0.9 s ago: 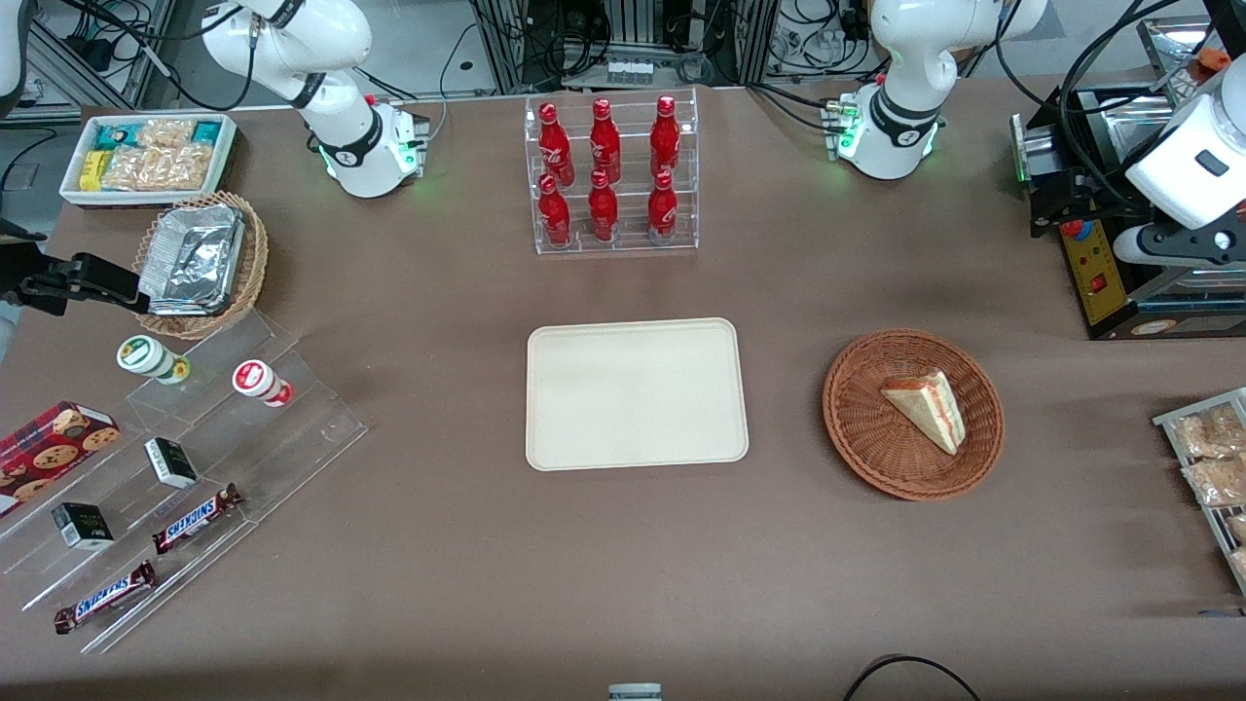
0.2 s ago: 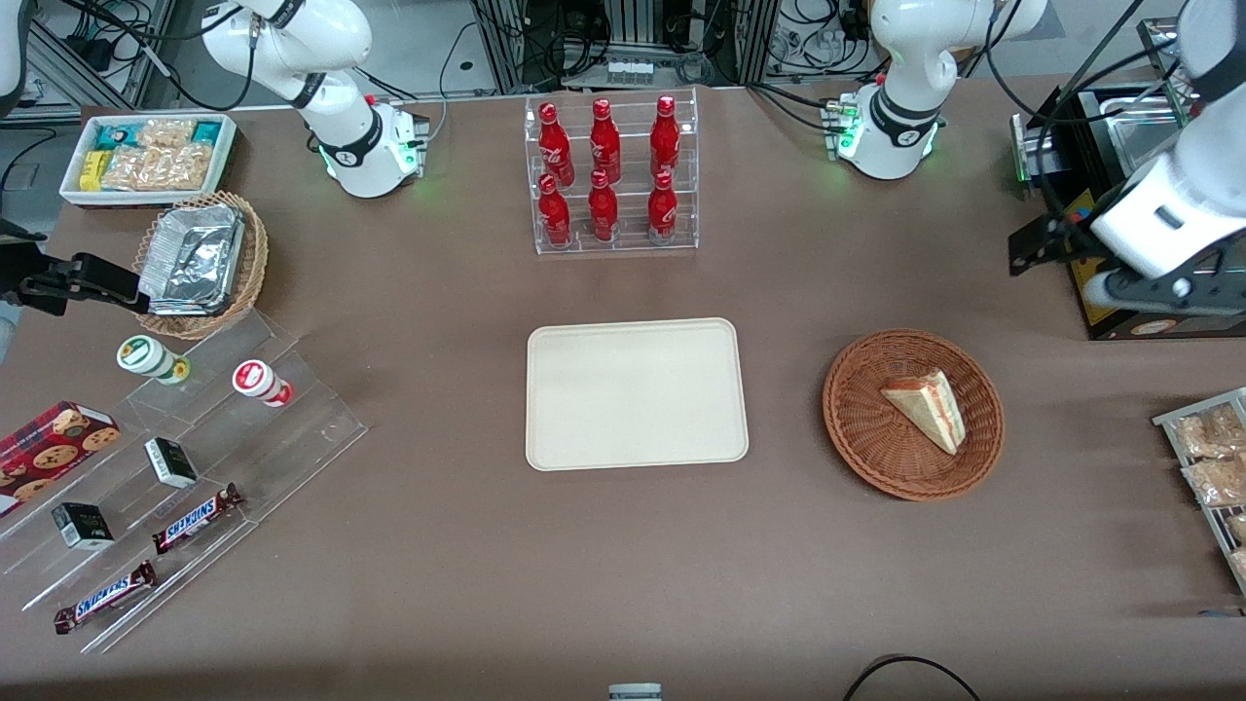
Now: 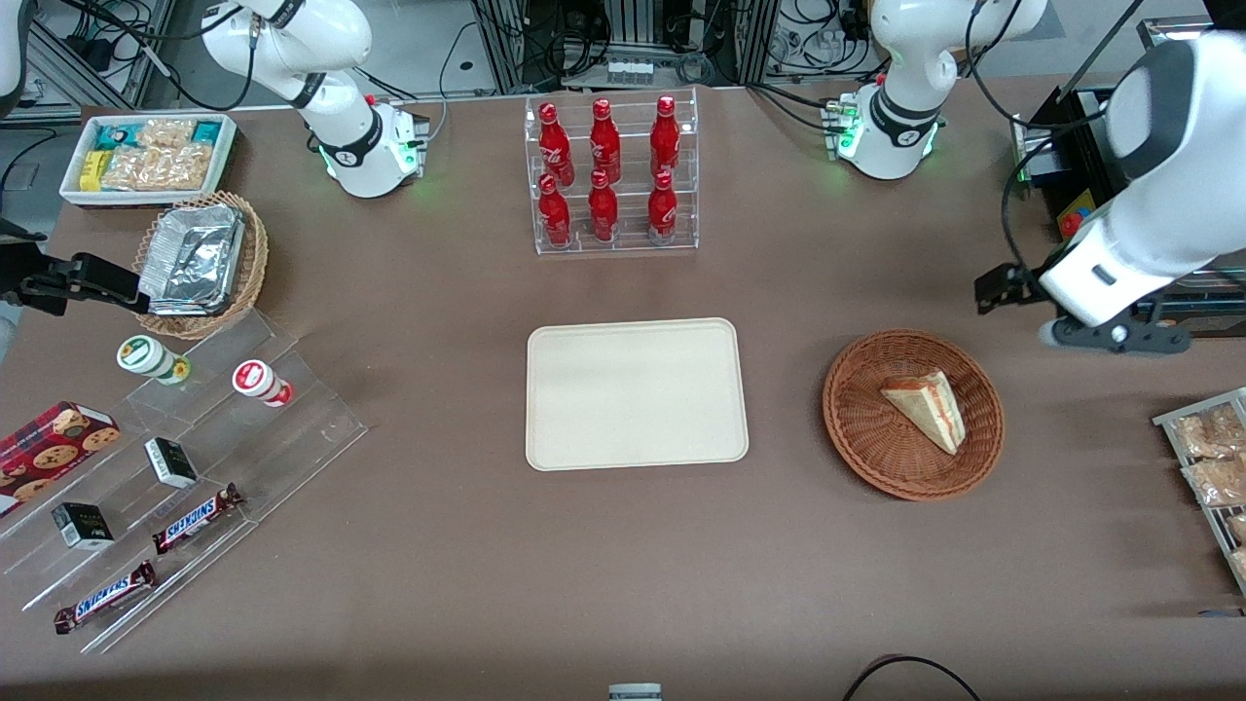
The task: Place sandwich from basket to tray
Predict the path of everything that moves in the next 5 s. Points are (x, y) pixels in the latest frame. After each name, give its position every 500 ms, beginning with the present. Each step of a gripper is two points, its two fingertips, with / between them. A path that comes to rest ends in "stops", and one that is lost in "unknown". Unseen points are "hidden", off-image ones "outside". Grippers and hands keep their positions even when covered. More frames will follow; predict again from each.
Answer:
triangular sandwich: (929, 407) (929, 407) (929, 407) (929, 407) (929, 407) (929, 407) (925, 408) (852, 419) (754, 419) (670, 401) (648, 391)
gripper: (984, 307)/(1056, 312) (950, 353)/(1013, 355) (950, 382)/(997, 356) (943, 408)/(973, 369) (926, 413)/(954, 373) (914, 414)/(940, 376) (922, 399)/(935, 383) (872, 405)/(881, 399) (747, 396)/(758, 392) (654, 370)/(664, 368) (638, 366)/(648, 363)

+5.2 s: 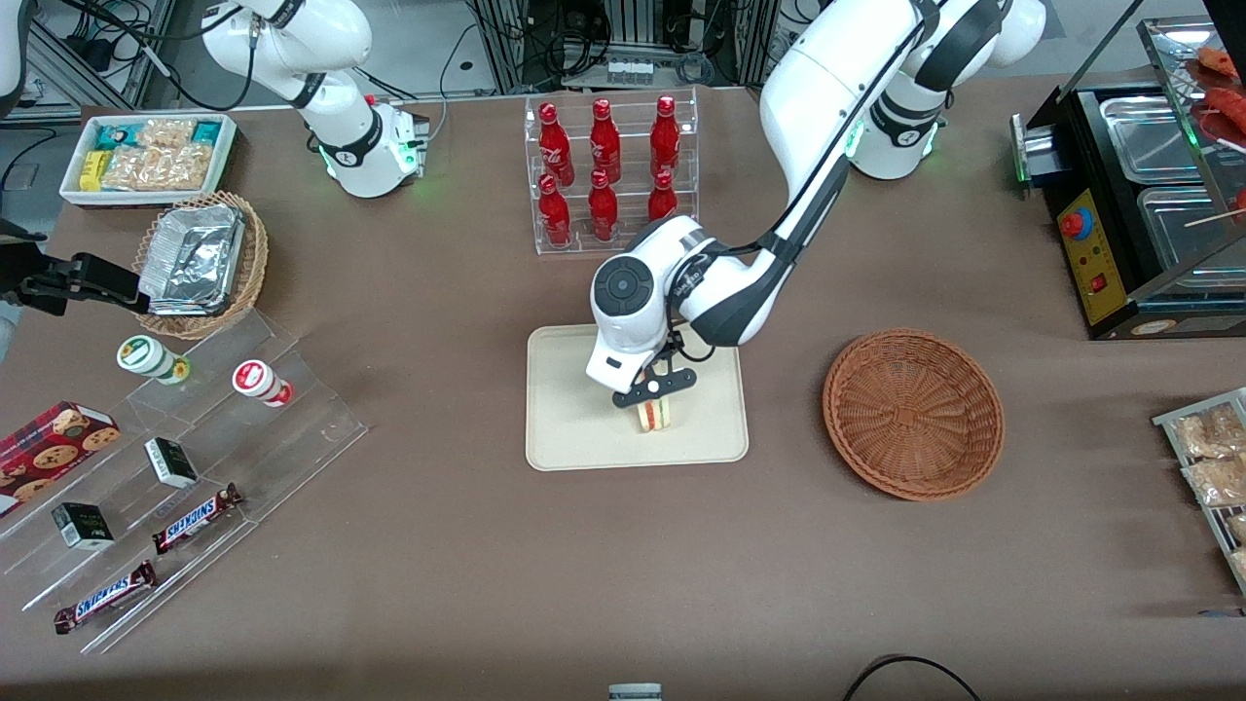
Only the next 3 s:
gripper: (641, 368)/(650, 365) (627, 379)/(667, 364) (627, 376)/(680, 356) (692, 364)/(754, 351) (819, 387)/(886, 376) (937, 334)/(1013, 331) (1044, 250)/(1126, 256)

